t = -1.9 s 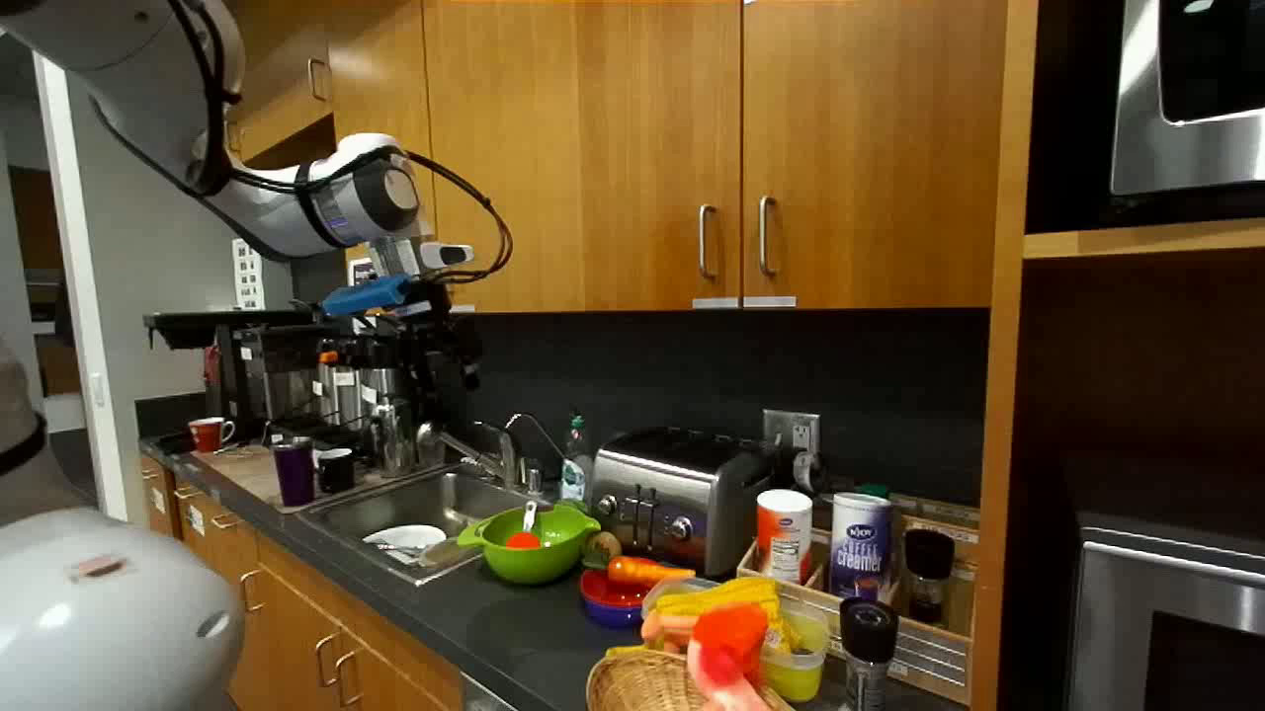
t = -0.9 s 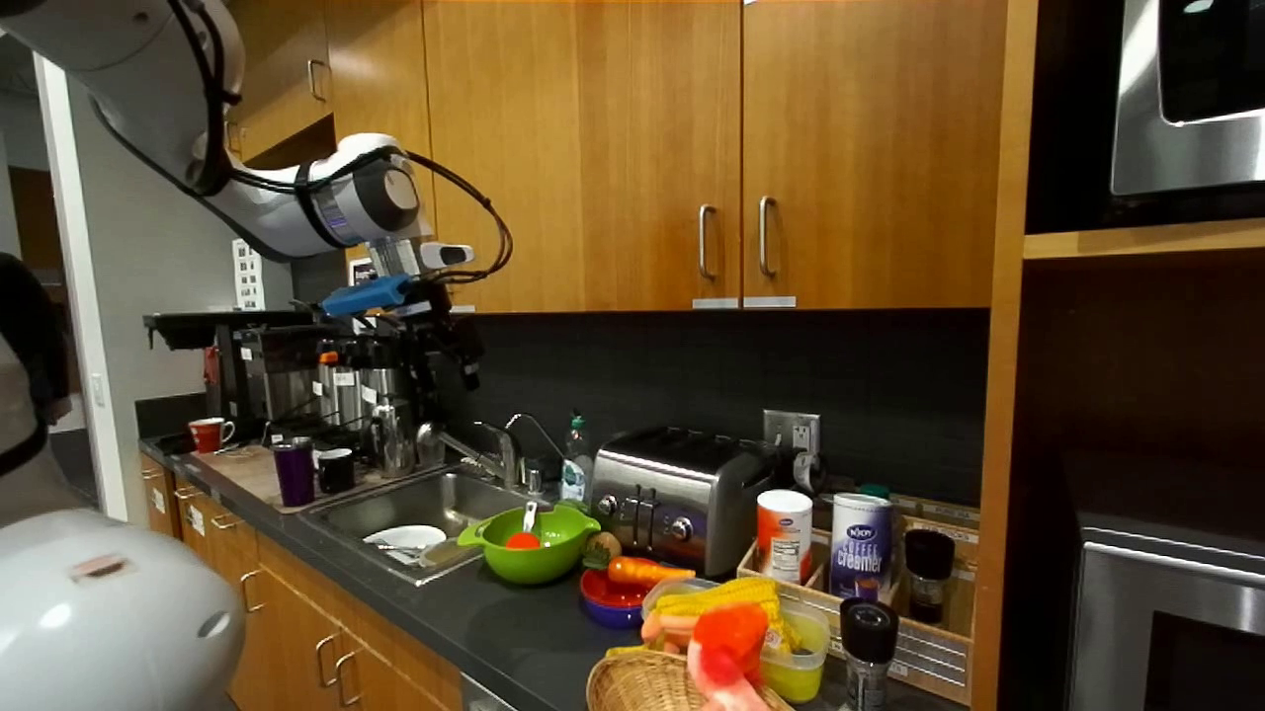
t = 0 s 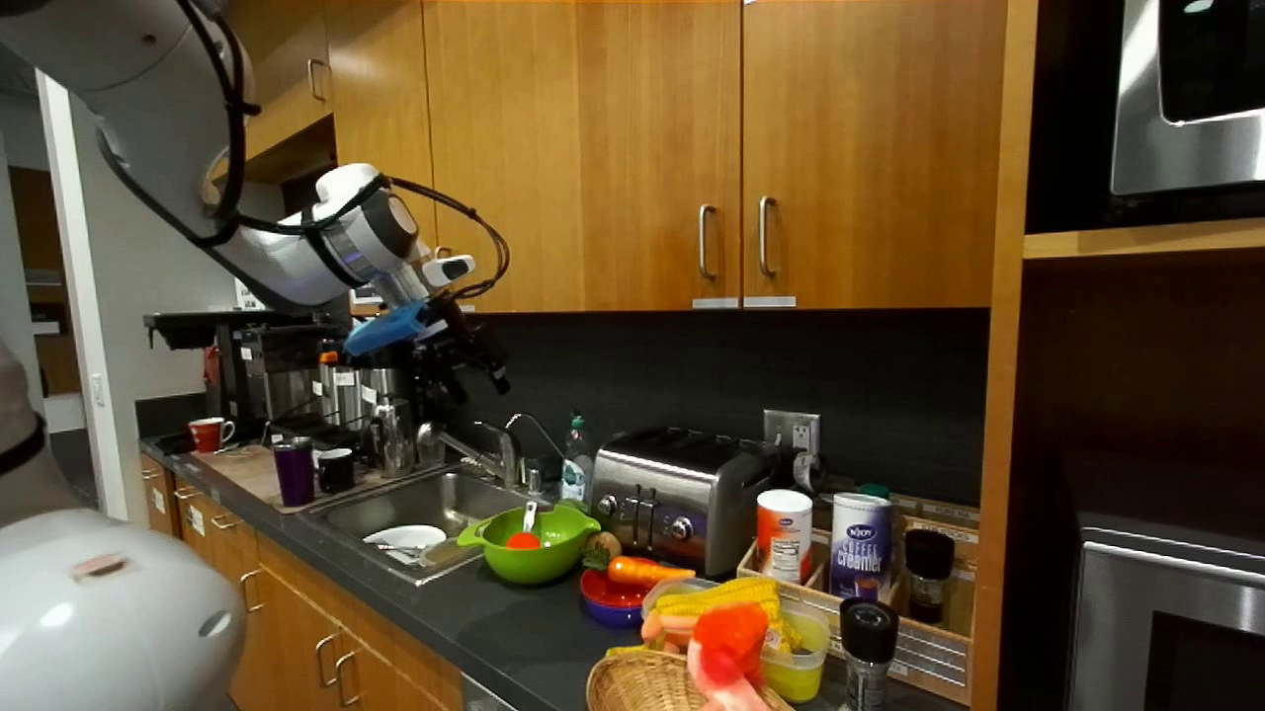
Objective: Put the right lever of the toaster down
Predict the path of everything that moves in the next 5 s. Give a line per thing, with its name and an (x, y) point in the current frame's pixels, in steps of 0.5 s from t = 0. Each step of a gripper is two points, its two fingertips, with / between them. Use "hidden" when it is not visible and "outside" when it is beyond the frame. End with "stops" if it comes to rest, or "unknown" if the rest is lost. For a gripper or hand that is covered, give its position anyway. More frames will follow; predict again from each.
gripper: (505, 392)/(465, 402) (535, 397)/(499, 401) (559, 410)/(525, 409) (561, 413)/(527, 411) (564, 412)/(529, 411) (580, 410)/(543, 408) (594, 388)/(556, 389) (604, 382)/(568, 383) (604, 382)/(568, 383) (621, 394)/(584, 393) (635, 410)/(597, 403)

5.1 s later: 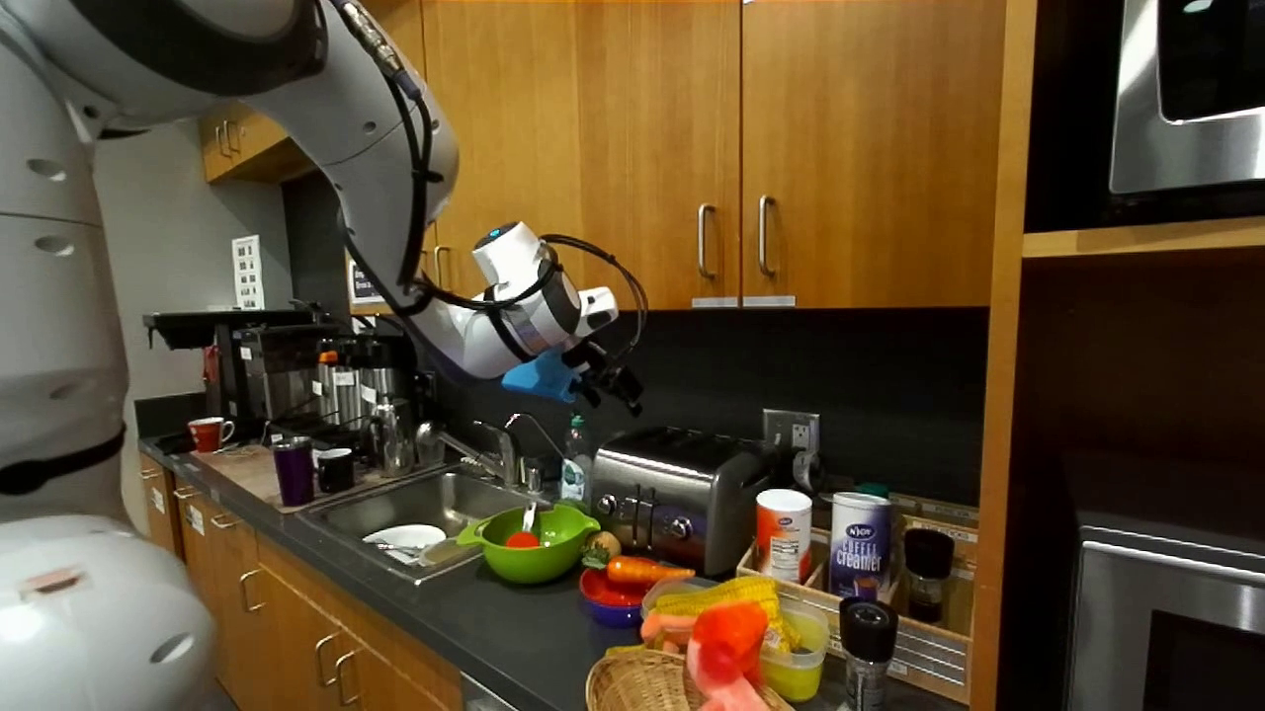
gripper: (637, 412)/(599, 404) (646, 432)/(605, 421) (645, 438)/(602, 427) (645, 438)/(602, 427) (646, 440)/(602, 428) (645, 447)/(603, 431) (641, 463)/(599, 444) (642, 472)/(600, 453) (647, 457)/(620, 445) (631, 456)/(629, 455) (627, 454)/(627, 454)

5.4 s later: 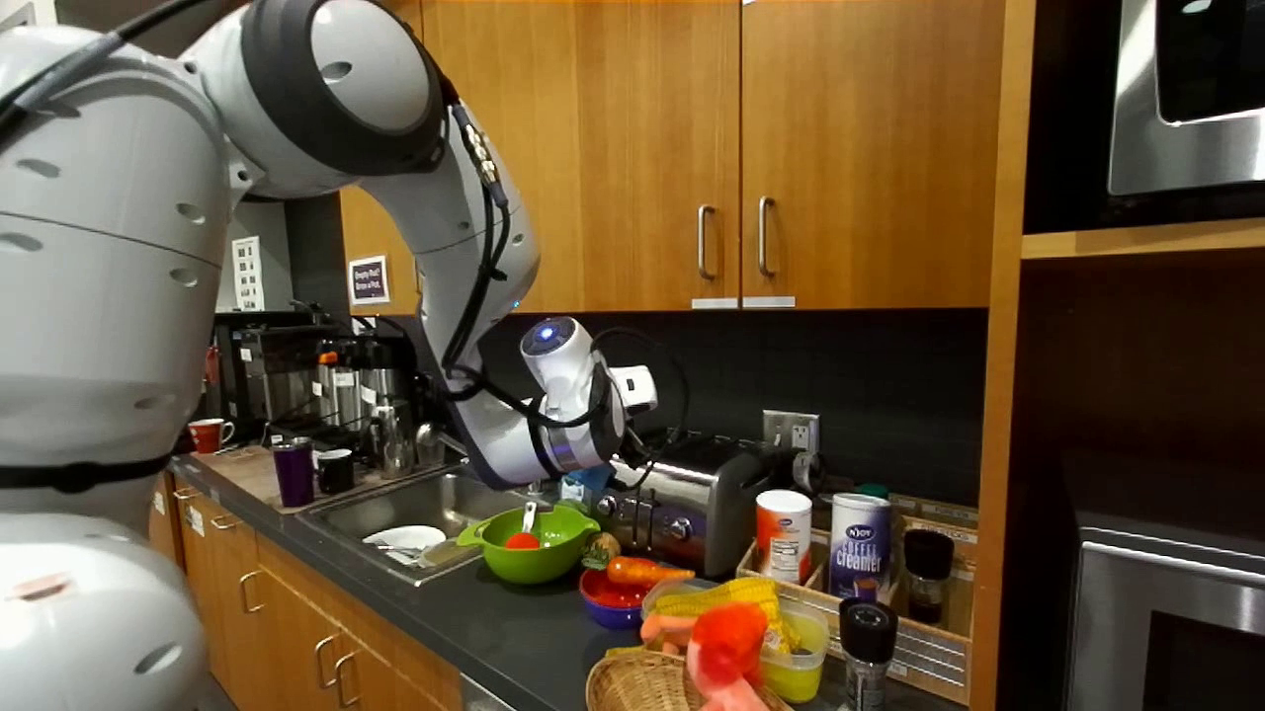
gripper: (636, 462)/(635, 462) (644, 474)/(643, 474) (644, 478)/(644, 477) (644, 485)/(643, 485) (644, 491)/(643, 490) (645, 490)/(645, 490) (645, 492)/(645, 492) (644, 494)/(642, 493) (649, 496)/(638, 489) (655, 495)/(636, 482) (669, 484)/(632, 461)

